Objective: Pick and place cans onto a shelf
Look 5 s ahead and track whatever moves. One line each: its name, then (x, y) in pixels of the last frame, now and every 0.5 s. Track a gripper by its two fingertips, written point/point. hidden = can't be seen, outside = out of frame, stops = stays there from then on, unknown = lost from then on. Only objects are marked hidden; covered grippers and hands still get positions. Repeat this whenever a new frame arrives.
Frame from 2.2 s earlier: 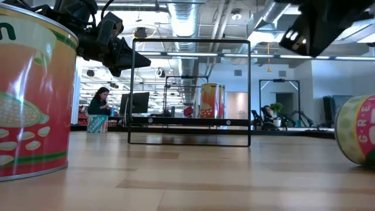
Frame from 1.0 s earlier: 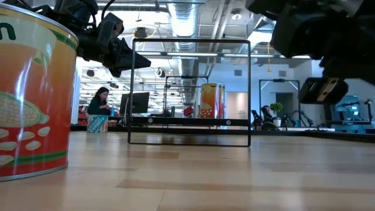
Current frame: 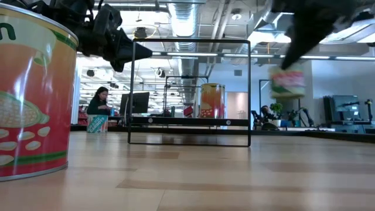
green peas can: (287, 81) (257, 92) (228, 103) (213, 106) (210, 106) (209, 106) (211, 106) (213, 107) (216, 107) stops
black metal shelf: (190, 93) (186, 93) (183, 93) (178, 92) (173, 92) (172, 92) (174, 92) (179, 93) (185, 93) stops
robot's left gripper: (152, 54)/(152, 54) (153, 43)/(153, 43) (153, 41)/(153, 41) (152, 51)/(152, 51) (150, 59)/(150, 59) (136, 41)/(136, 41) (132, 41)/(132, 41) (132, 42)/(132, 42) (131, 42)/(131, 42) (121, 32)/(121, 32) outside
robot's right gripper: (281, 67)/(281, 67) (231, 80)/(231, 80) (218, 96)/(218, 96) (214, 93)/(213, 93) (212, 88)/(210, 89) (234, 43)/(234, 43) (225, 37)/(225, 37) (226, 52)/(226, 52) (234, 44)/(234, 45) (273, 33)/(273, 33) (267, 59)/(267, 59)

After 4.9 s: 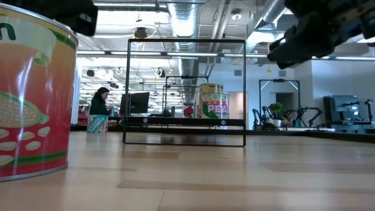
red and yellow corn can: (23, 93) (23, 93) (22, 93) (24, 89) (47, 62) (70, 36) (117, 8) (162, 46) (169, 89) (177, 97) (177, 100)
robot's left gripper: (89, 2)/(89, 2) outside (1, 18)/outside (10, 23)/outside outside outside outside (158, 19)/(158, 19) (166, 72)/(166, 72) (177, 77)/(177, 77) (178, 82)/(178, 82)
robot's right gripper: (272, 55)/(271, 56) (258, 64)/(258, 64) (259, 65)/(259, 66) (259, 65)/(258, 65) (258, 65)/(258, 66) (261, 64)/(260, 64) (259, 65)/(259, 65) (258, 61)/(257, 62) (255, 58)/(254, 58) stops

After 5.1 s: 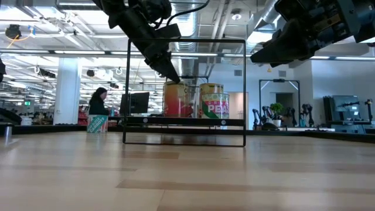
red and yellow corn can: (176, 101) (176, 101) (176, 101) (177, 101) (180, 101) (183, 101) stops
robot's left gripper: (178, 82)/(178, 82) (181, 73)/(181, 73) (149, 89)/(149, 89) (159, 96)/(159, 96) (167, 101)/(167, 101) (170, 97)/(170, 97) (173, 93)/(173, 93) (156, 83)/(156, 83) (109, 97)/(109, 97) (107, 109)/(109, 110) (103, 117)/(104, 119)
robot's right gripper: (255, 57)/(255, 57) (255, 57)/(255, 57) (256, 57)/(255, 58) (255, 56)/(255, 56) (255, 56)/(255, 56) (255, 55)/(255, 56) (255, 55)/(255, 56) (255, 58)/(255, 59) (254, 63)/(253, 63) (255, 65)/(255, 65) (253, 67)/(253, 68)

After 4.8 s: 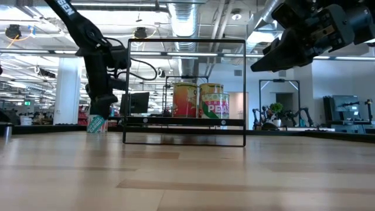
white and teal carrots can: (97, 124) (107, 117) (141, 75) (171, 84) (159, 90) (153, 95) (163, 94) (162, 96) (157, 105) stops
robot's left gripper: (104, 116)/(106, 119) (111, 110)/(111, 110) (135, 66)/(135, 66) (166, 75)/(166, 75) (158, 77)/(158, 77) (143, 91)/(143, 91) (152, 86)/(152, 86) (152, 86)/(151, 86) (154, 84)/(151, 85) (125, 81)/(125, 81) (132, 97)/(132, 97)

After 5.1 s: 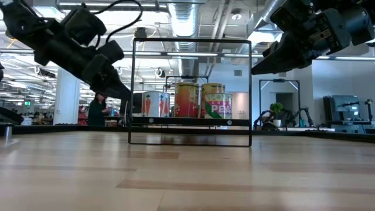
white and teal carrots can: (156, 105) (162, 106) (169, 106) (173, 106) (177, 106) stops
robot's left gripper: (136, 100)/(136, 100) (149, 110)/(149, 110) (150, 107)/(150, 107) (155, 102)/(155, 102) (164, 93)/(164, 93) (164, 93)/(164, 93) (168, 82)/(168, 82) (155, 65)/(155, 65) (148, 50)/(148, 50) (147, 53)/(147, 53) (144, 55)/(144, 55)
robot's right gripper: (255, 69)/(254, 70) (255, 69)/(254, 70) (255, 69)/(254, 70) (254, 69)/(254, 69) (254, 69)/(254, 69) (254, 69)/(254, 69) (254, 69)/(254, 69) (257, 56)/(257, 56) (331, 32)/(330, 33) outside outside

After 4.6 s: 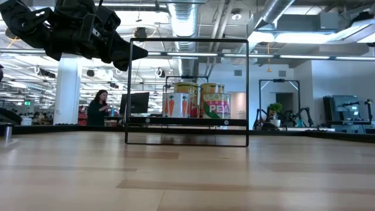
pink and blue can: hidden hidden hidden hidden hidden hidden hidden hidden (129, 83) (134, 117) (138, 122)
robot's left gripper: (147, 53)/(147, 53) (140, 53)/(140, 53) (107, 48)/(107, 48) (70, 41)/(70, 41) outside outside outside (63, 40)/(63, 40) (129, 75)/(129, 75) (134, 110)/(134, 110) (139, 113)/(139, 113)
robot's right gripper: outside outside (320, 42)/(319, 42) (271, 47)/(271, 47) (255, 58)/(255, 58) (252, 54)/(252, 54) (253, 55)/(253, 55) (258, 64)/(258, 65) (250, 85)/(250, 85) (262, 50)/(262, 50) (284, 37)/(284, 37)

